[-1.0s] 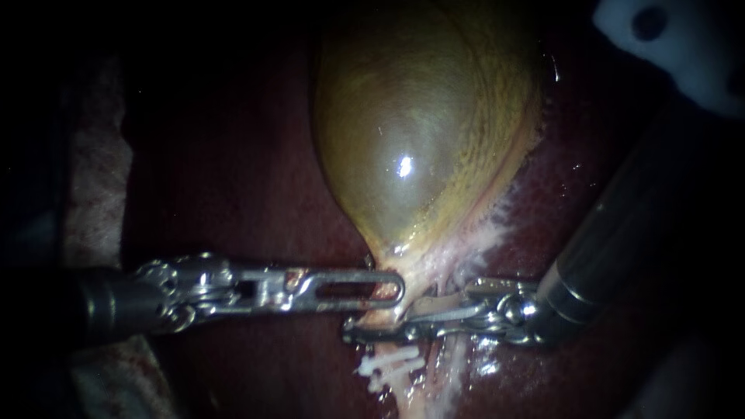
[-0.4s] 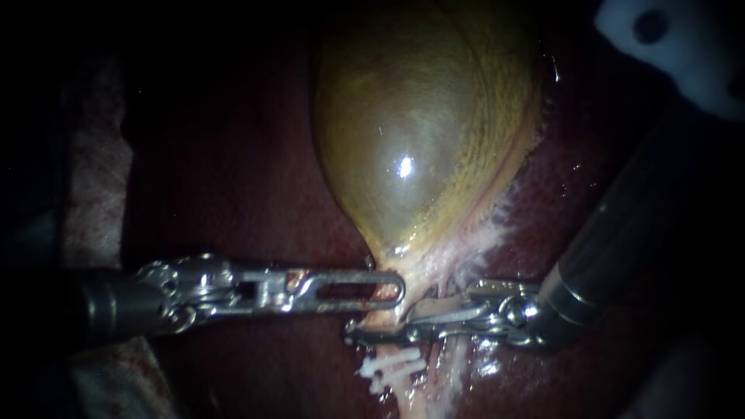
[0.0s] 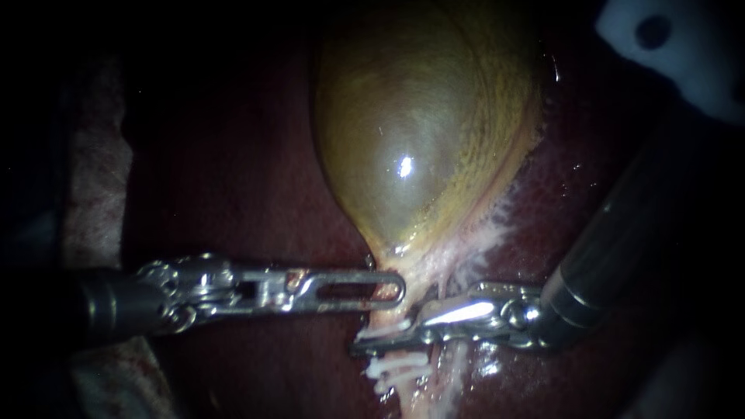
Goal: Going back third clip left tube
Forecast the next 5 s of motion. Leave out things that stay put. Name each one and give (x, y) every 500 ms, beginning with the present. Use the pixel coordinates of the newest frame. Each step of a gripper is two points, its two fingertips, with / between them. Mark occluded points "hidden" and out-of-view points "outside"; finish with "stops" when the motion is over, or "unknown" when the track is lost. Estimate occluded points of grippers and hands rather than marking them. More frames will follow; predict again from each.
white surgical clip: (383, 329) (384, 331) (385, 331) (385, 332) (385, 331) (386, 329) (388, 327) (389, 326) (401, 323) (414, 320) (424, 318)
gallbladder with duct: (424, 142) (424, 142) (424, 142) (424, 142) (424, 142) (424, 141) (425, 140) (426, 139) (429, 136) (433, 134) (435, 132)
left gripper: (404, 286)/(399, 291) (405, 286)/(400, 291) (405, 286)/(400, 291) (405, 286)/(400, 291) (405, 286)/(400, 291) (406, 285)/(402, 289) (407, 283)/(403, 288) (409, 282)/(404, 286) (421, 280)/(416, 284) (434, 277)/(429, 282) (443, 276)/(439, 280)
right gripper: (352, 350)/(372, 322) (359, 356)/(385, 320) (364, 362)/(392, 319) (383, 365)/(406, 319) (420, 365)/(424, 314) (452, 355)/(455, 298) (484, 344)/(487, 281) (516, 333)/(518, 264) (515, 335)/(518, 267) stops

